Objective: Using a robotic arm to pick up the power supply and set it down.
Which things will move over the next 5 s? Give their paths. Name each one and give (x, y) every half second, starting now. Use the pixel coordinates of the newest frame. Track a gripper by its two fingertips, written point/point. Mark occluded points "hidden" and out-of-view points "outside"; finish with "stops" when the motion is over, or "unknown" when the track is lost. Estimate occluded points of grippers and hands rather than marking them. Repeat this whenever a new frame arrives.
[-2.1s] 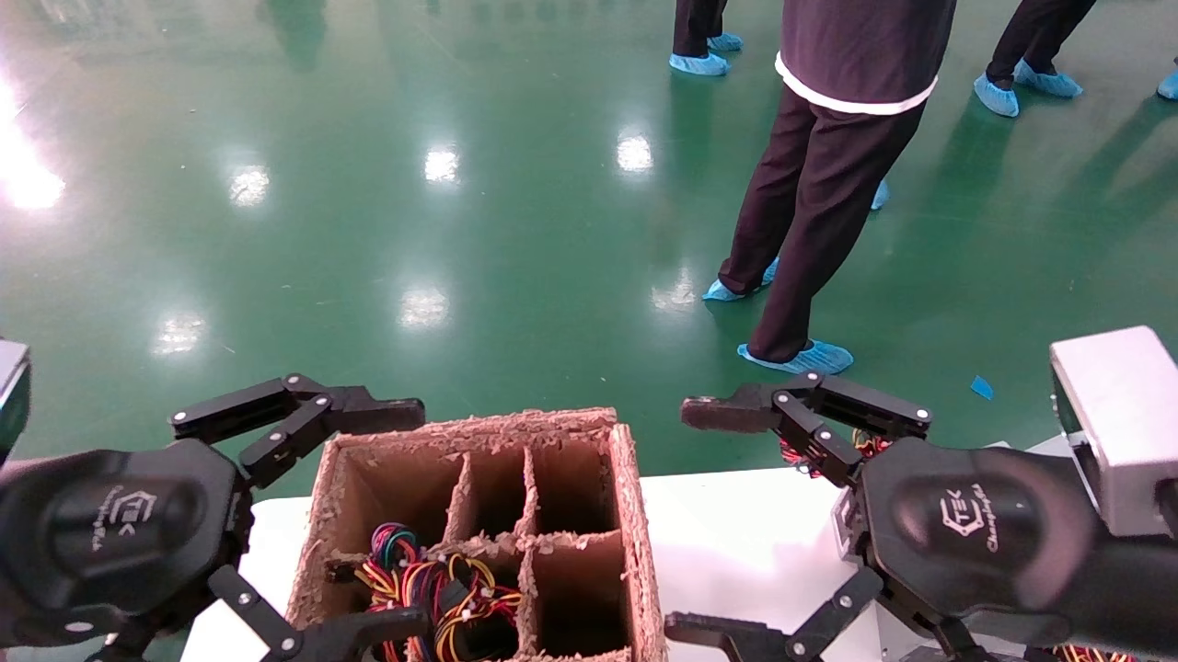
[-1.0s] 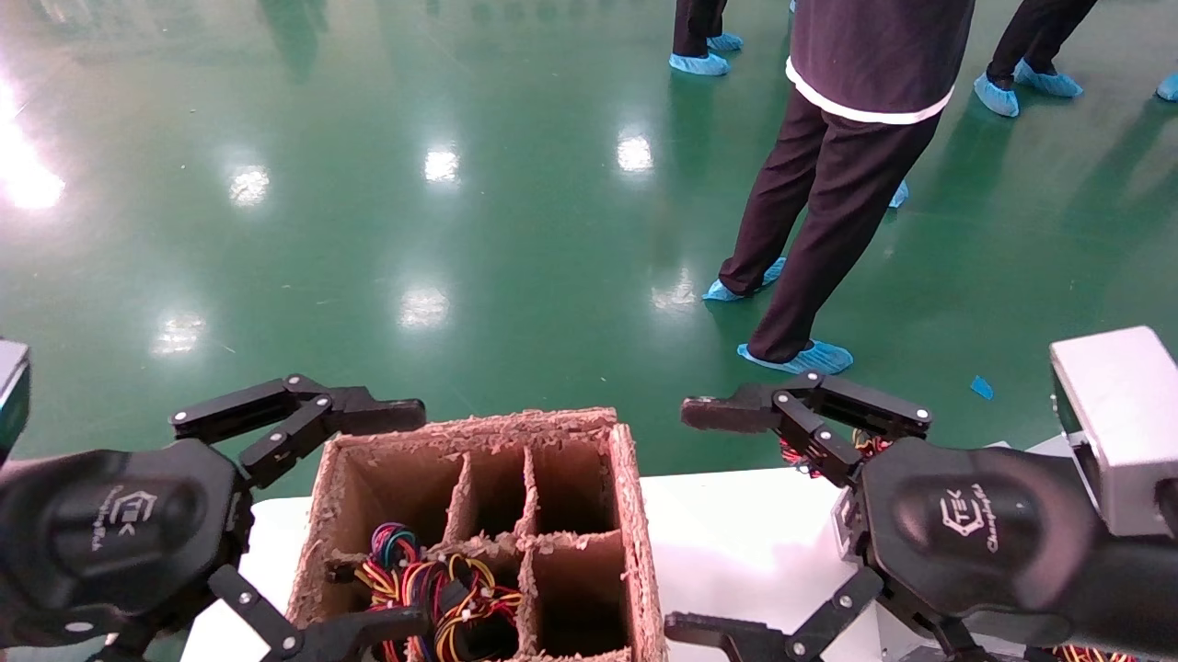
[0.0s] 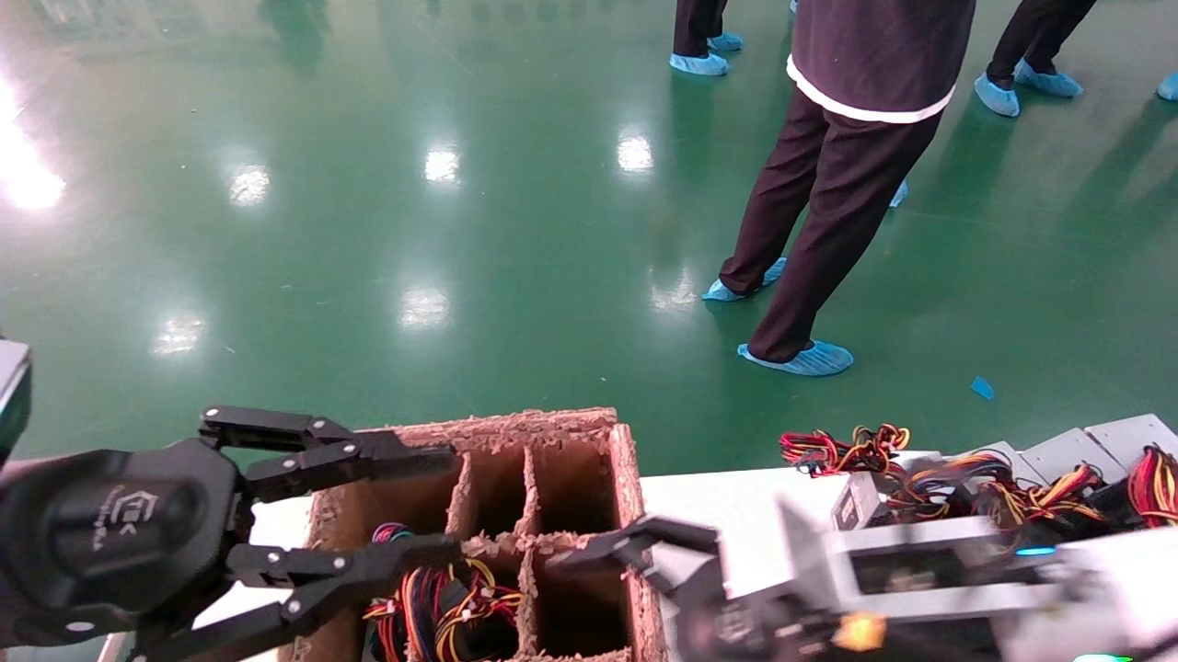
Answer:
grey power supply with coloured cables: hidden hidden hidden hidden hidden hidden hidden hidden hidden (799, 515) (899, 558)
robot's left gripper: (449, 563)/(448, 464) (457, 526)/(456, 495) (457, 515)/(457, 505) stops
robot's right gripper: outside/(570, 592) outside outside outside outside outside outside (426, 636)/(431, 606) (644, 429)/(644, 404) (882, 416)/(881, 403) (963, 569)/(964, 560)

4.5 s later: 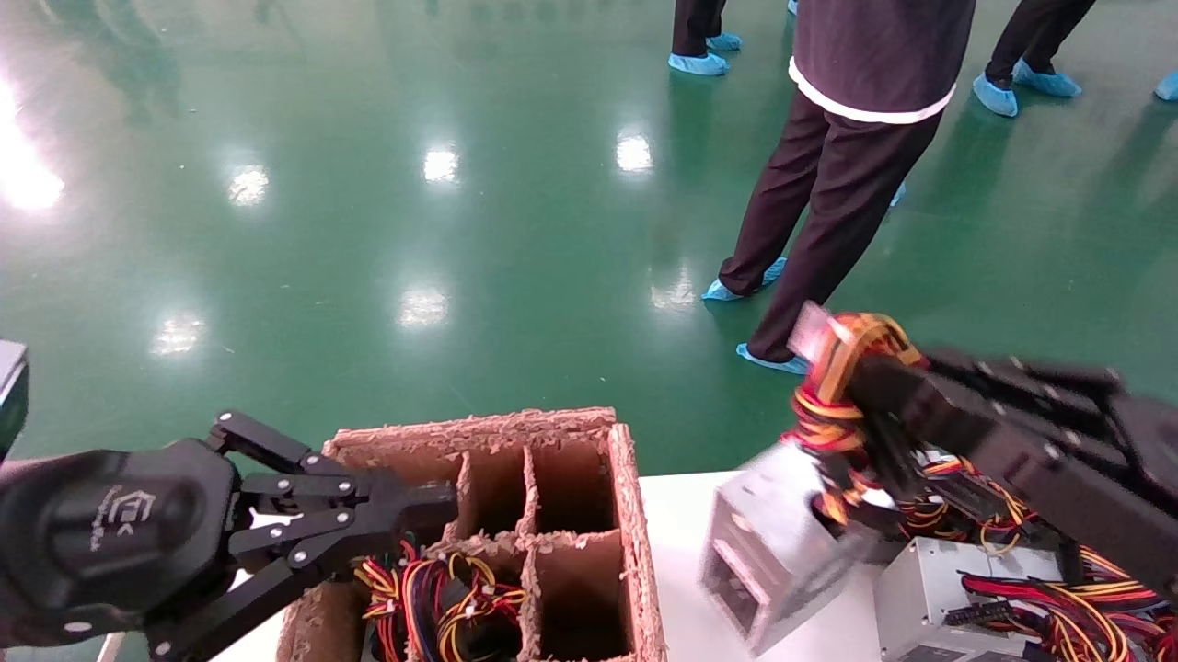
grey power supply with coloured cables: (799, 515) (899, 558) (999, 600) (1076, 635) (1063, 638) (1049, 642) (1066, 650) (1012, 649) (935, 645) stops
robot's right gripper: (882, 416)/(881, 403) (963, 569)/(964, 560) (1035, 657)/(1038, 649) outside outside outside outside outside outside/(1074, 621) (969, 649)/(980, 559) (874, 623)/(882, 505)

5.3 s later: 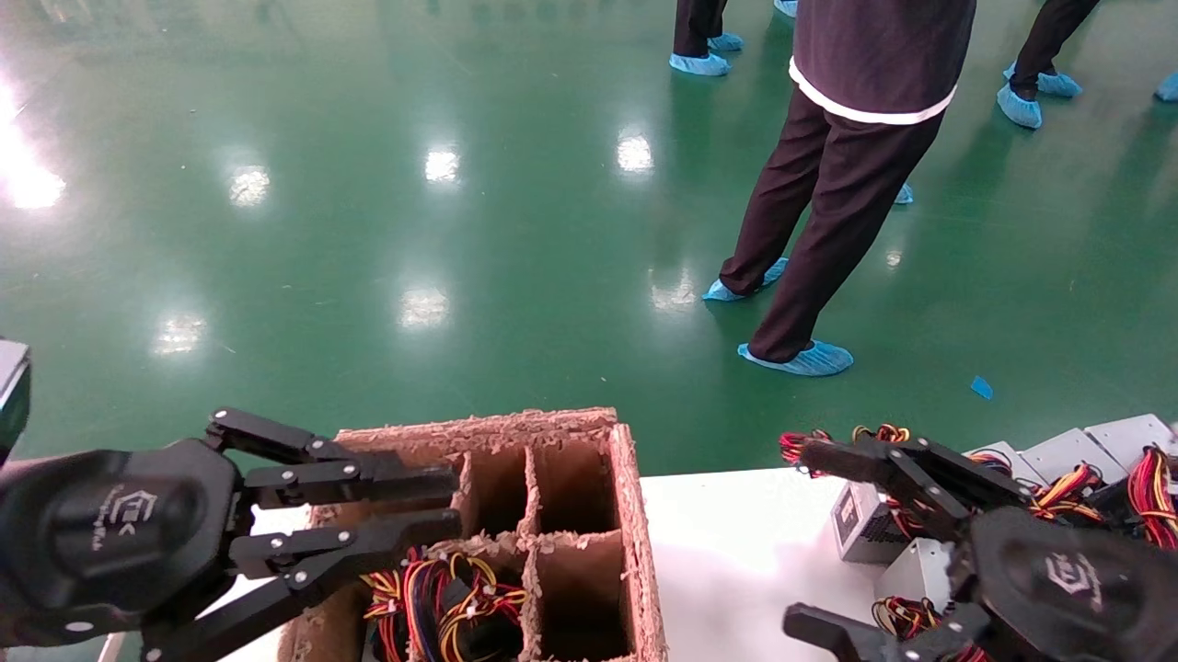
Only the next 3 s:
robot's left gripper: (457, 522)/(457, 499) (452, 554)/(451, 471) (434, 600)/(434, 438) (421, 621)/(423, 425) stops
robot's right gripper: (817, 611)/(824, 479) (729, 605)/(736, 448) (696, 608)/(703, 440) stops

